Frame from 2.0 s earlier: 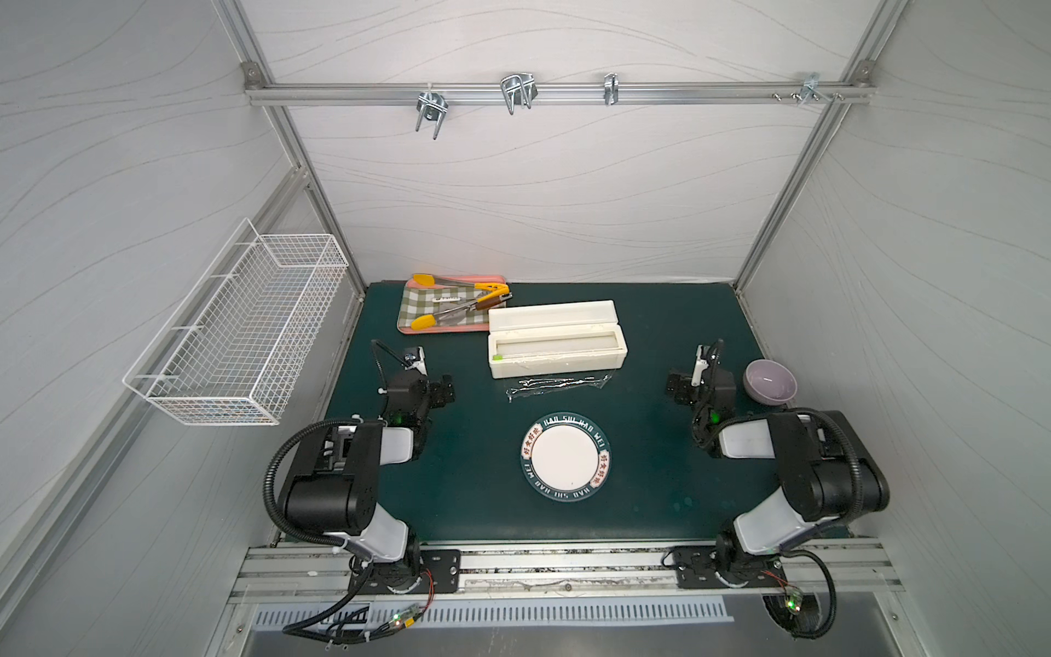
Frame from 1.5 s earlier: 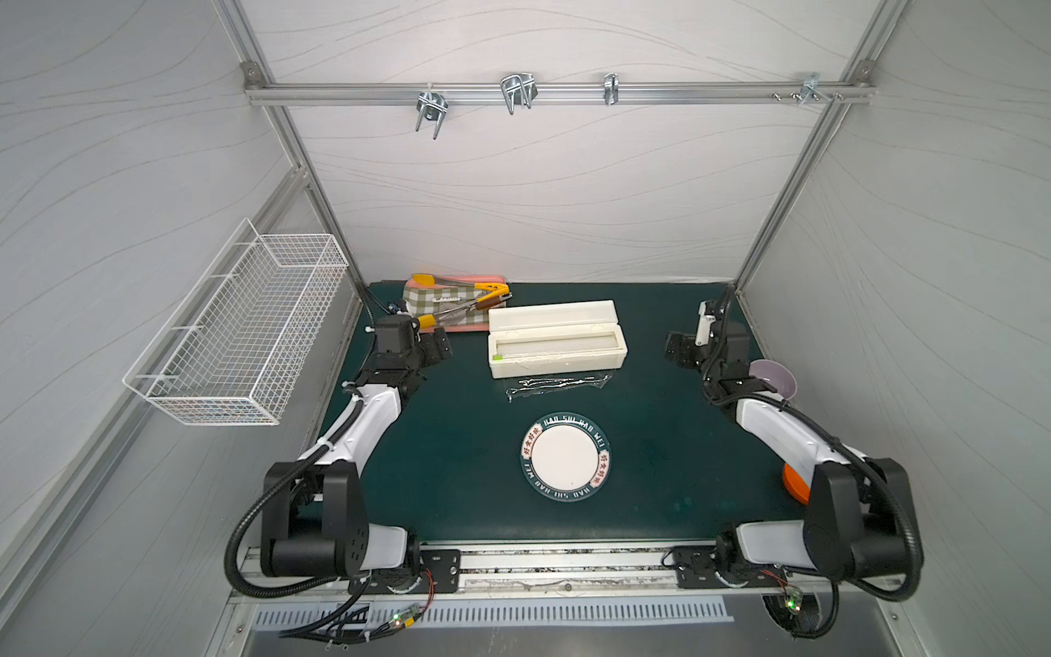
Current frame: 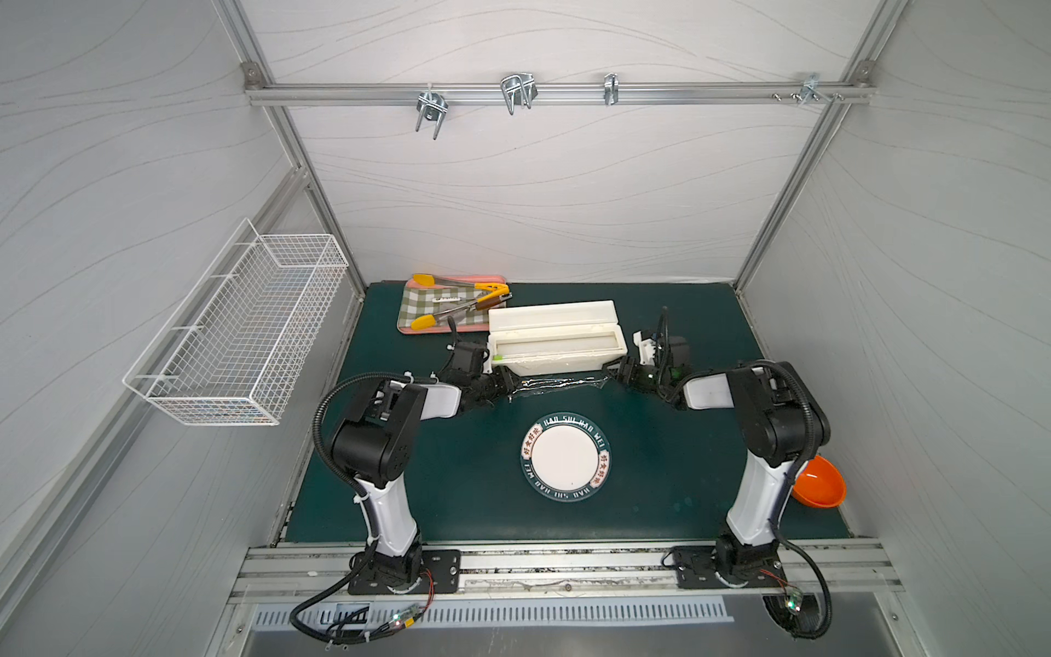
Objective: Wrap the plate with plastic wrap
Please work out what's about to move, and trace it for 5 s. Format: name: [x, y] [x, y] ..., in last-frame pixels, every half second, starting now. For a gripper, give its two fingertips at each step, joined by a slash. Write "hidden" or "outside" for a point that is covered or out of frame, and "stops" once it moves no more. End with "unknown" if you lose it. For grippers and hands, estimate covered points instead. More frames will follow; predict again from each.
white plastic wrap dispenser: [557, 340] [560, 353] [563, 366] [566, 376] [570, 373] [565, 361] stops
clear plastic wrap: [560, 381] [562, 372] [564, 363] [566, 353] [570, 335] [568, 313] [569, 311] [571, 348] [572, 383] [573, 418] [573, 453]
left gripper: [517, 379]/[514, 389] [513, 369]/[511, 376] [508, 358]/[507, 363] [505, 343]/[505, 346] [507, 304]/[507, 307] [505, 262]/[505, 266] [499, 262]/[499, 266] [489, 333]/[489, 337] [495, 394]/[494, 397] [500, 455]/[499, 458] [506, 516]/[504, 519]
right gripper: [604, 365]/[614, 379] [611, 356]/[618, 367] [618, 347]/[621, 354] [626, 333]/[626, 337] [635, 300]/[635, 303] [640, 267]/[640, 271] [649, 266]/[649, 269] [665, 330]/[665, 335] [662, 388]/[662, 393] [658, 446]/[660, 450] [655, 504]/[657, 508]

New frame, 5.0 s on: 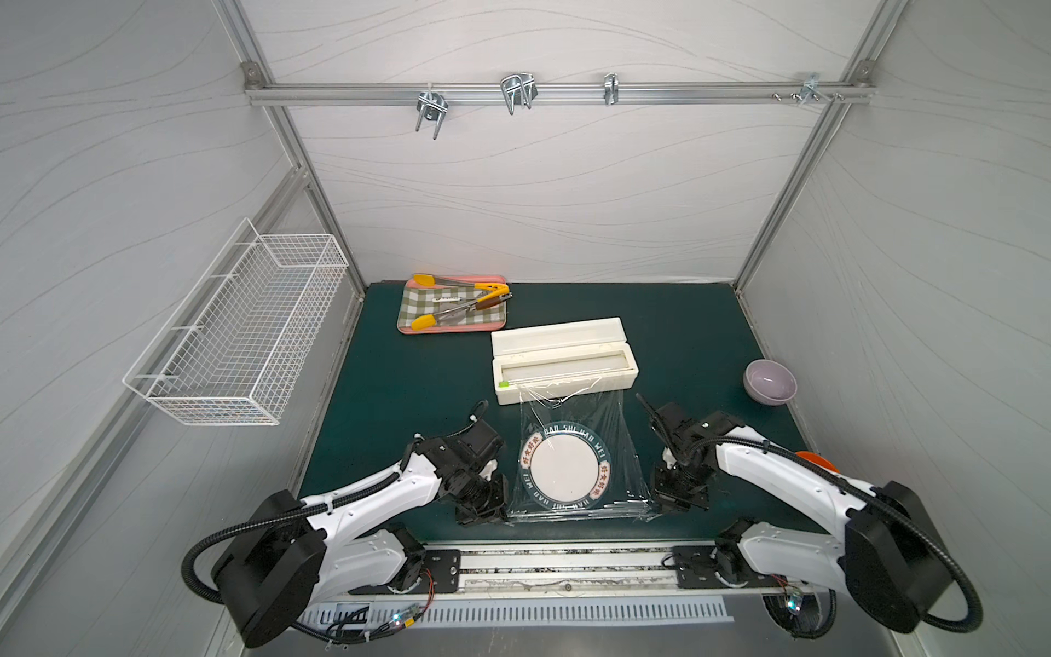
white plastic wrap dispenser: [565, 361] [565, 361] [565, 361] [565, 357] [564, 349] [563, 342] [562, 333] stops
green-rimmed white plate: [565, 466] [565, 466] [564, 462] [562, 446] [560, 428] [558, 411] [557, 397] [553, 388] stops
clear plastic wrap: [573, 453] [572, 453] [570, 445] [566, 431] [563, 416] [560, 401] [559, 388] [557, 378] stops
left gripper: [506, 516]/[504, 519] [510, 512]/[508, 515] [511, 498]/[509, 502] [512, 478]/[511, 481] [518, 452]/[517, 456] [524, 427]/[522, 430] [516, 416]/[515, 419] [504, 406]/[502, 409] [505, 394]/[503, 400] [516, 402]/[511, 411] [526, 403]/[519, 414]
right gripper: [655, 504]/[657, 508] [647, 495]/[649, 498] [637, 483]/[639, 486] [628, 462]/[629, 466] [620, 436]/[622, 440] [613, 409]/[614, 414] [613, 397]/[615, 402] [616, 384]/[616, 389] [606, 382]/[607, 390] stops

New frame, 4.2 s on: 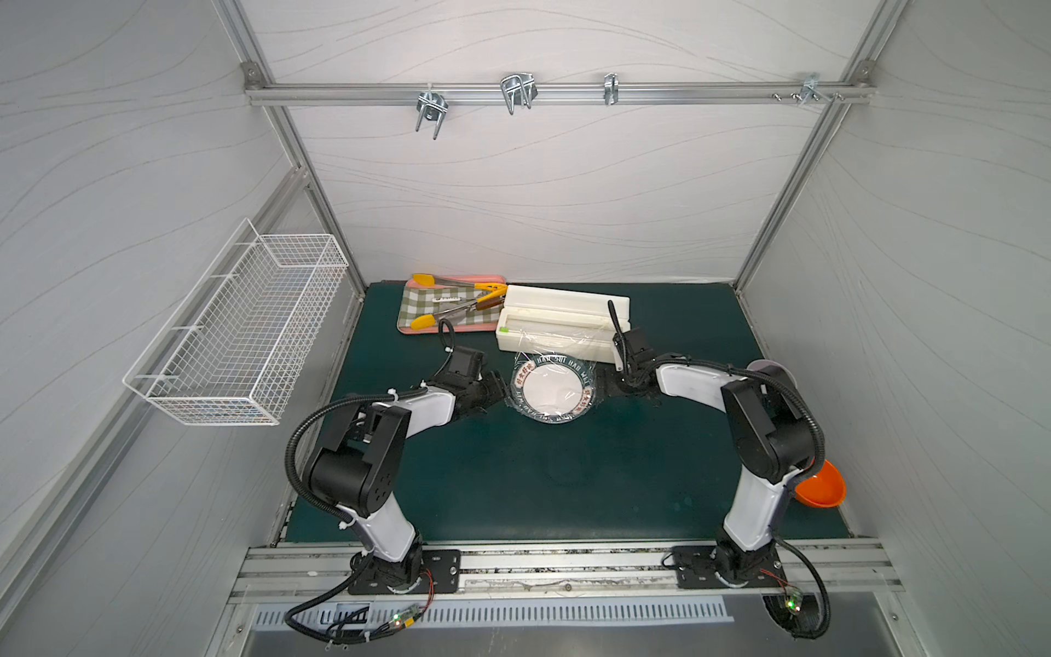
green-rimmed white plate: [553, 388] [553, 388] [553, 388] [554, 388] [554, 387] [555, 386] [555, 386] [553, 391] [558, 411] [560, 418] [560, 422]
clear plastic wrap: [557, 378] [557, 378] [557, 378] [557, 378] [559, 377] [560, 376] [558, 376] [557, 383] [562, 397] [562, 405] [562, 409]
left gripper: [506, 391]/[504, 399] [522, 409]/[516, 419] [528, 400]/[521, 411] [530, 392]/[524, 404] [528, 391]/[522, 402] [525, 389]/[521, 401] [525, 391]/[522, 399] [522, 399]/[521, 404] [525, 422]/[524, 427] [511, 413]/[508, 423] [519, 351]/[517, 363]
right gripper: [601, 381]/[603, 391] [598, 381]/[599, 393] [598, 381]/[599, 393] [599, 380]/[601, 391] [612, 371]/[611, 382] [613, 368]/[610, 379] [585, 383]/[591, 391] [583, 396]/[588, 402] [591, 416]/[594, 420] [593, 422]/[596, 427] [593, 425]/[596, 430]

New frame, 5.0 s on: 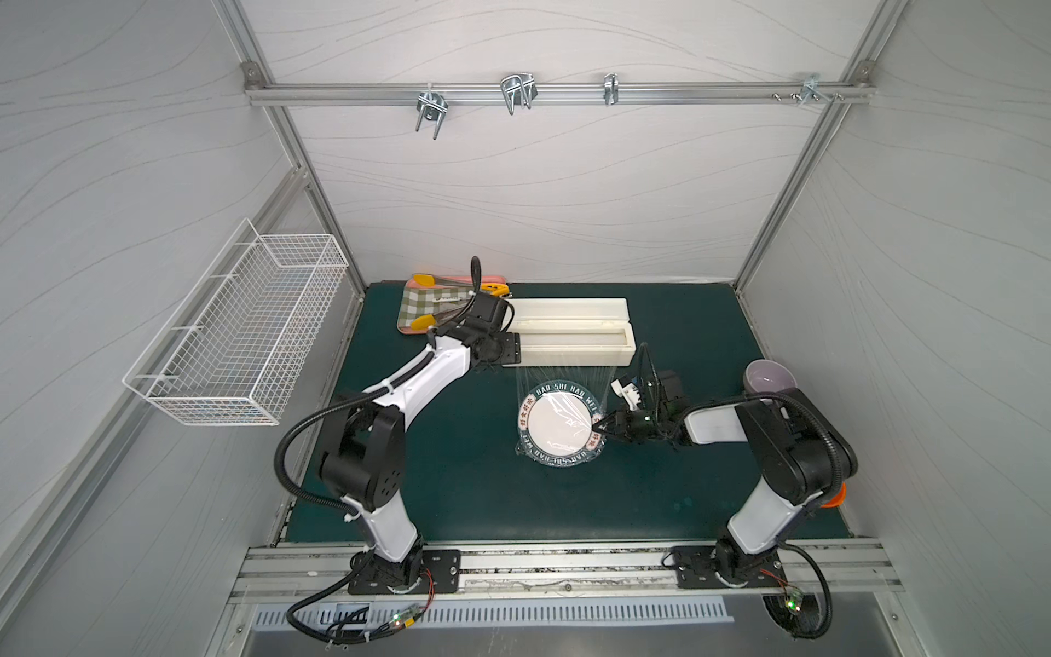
left gripper: [519, 351]/[517, 363] [509, 324]/[501, 330] [514, 328]/[504, 337] [515, 331]/[505, 338] [514, 332]/[504, 338] [512, 335]/[502, 342] [510, 337]/[500, 343] [504, 335]/[496, 342] [501, 333]/[493, 342] [498, 335]/[489, 342] [491, 320]/[486, 330]
right gripper: [593, 425]/[596, 430] [593, 427]/[596, 432] [593, 427]/[596, 432] [592, 427]/[595, 432] [591, 430]/[594, 435] [591, 437]/[594, 442] [589, 443]/[593, 447] [588, 448]/[593, 452] [583, 445]/[590, 453] [603, 430]/[609, 437] [563, 366]/[580, 381]

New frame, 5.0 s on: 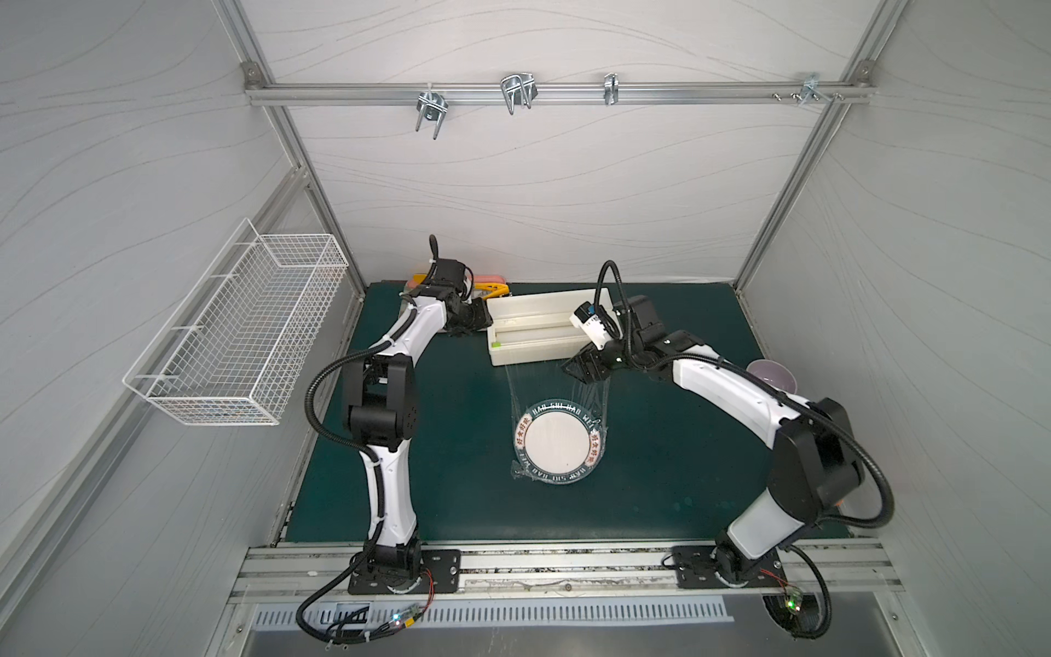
right gripper: [563, 366]/[580, 381] [537, 349]/[560, 360] [520, 342]/[543, 352] [509, 344]/[528, 353] [498, 345]/[514, 352] [495, 345]/[507, 351] [494, 346]/[503, 351] [494, 346]/[502, 351] [495, 344]/[503, 349] [501, 343]/[509, 348] [514, 342]/[521, 347]

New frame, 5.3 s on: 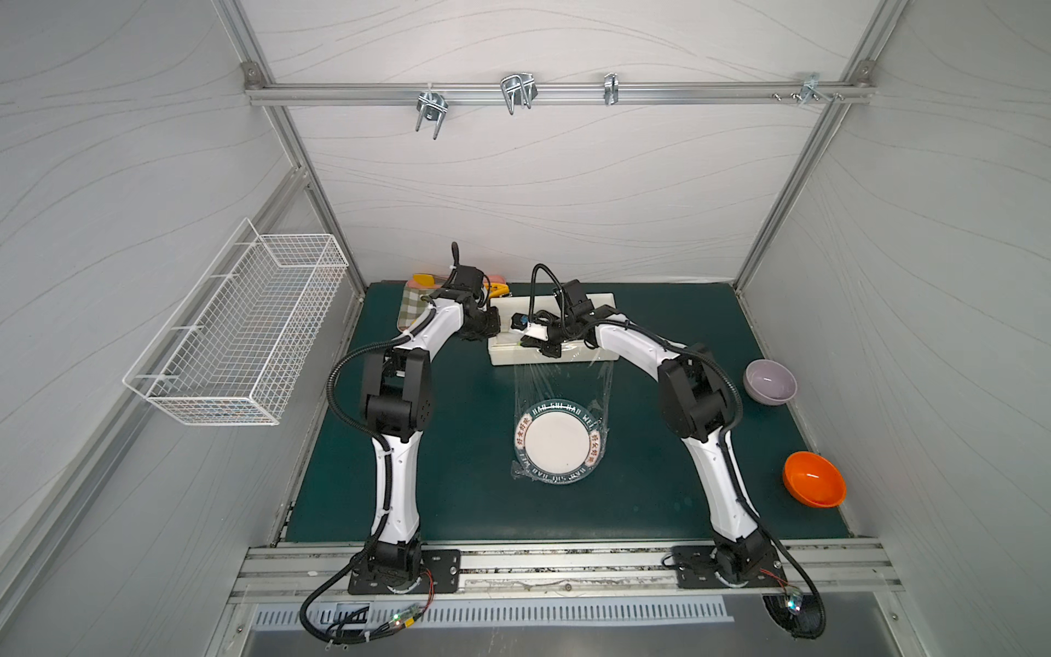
left gripper: [499, 328]/[491, 337] [499, 328]/[491, 337] [499, 328]/[491, 337] [500, 328]/[492, 337] [501, 328]/[493, 337] [499, 328]/[491, 337] [499, 329]/[491, 337] [501, 336]/[496, 344] [545, 372]/[547, 384] [546, 370]/[546, 379] [547, 368]/[545, 373]
right gripper: [521, 342]/[527, 347] [552, 340]/[558, 345] [584, 338]/[591, 343] [600, 338]/[606, 343] [616, 338]/[621, 343] [621, 338]/[626, 343] [623, 326]/[631, 333] [613, 354]/[621, 364] [618, 363]/[624, 371] [619, 353]/[624, 360] [617, 338]/[622, 343]

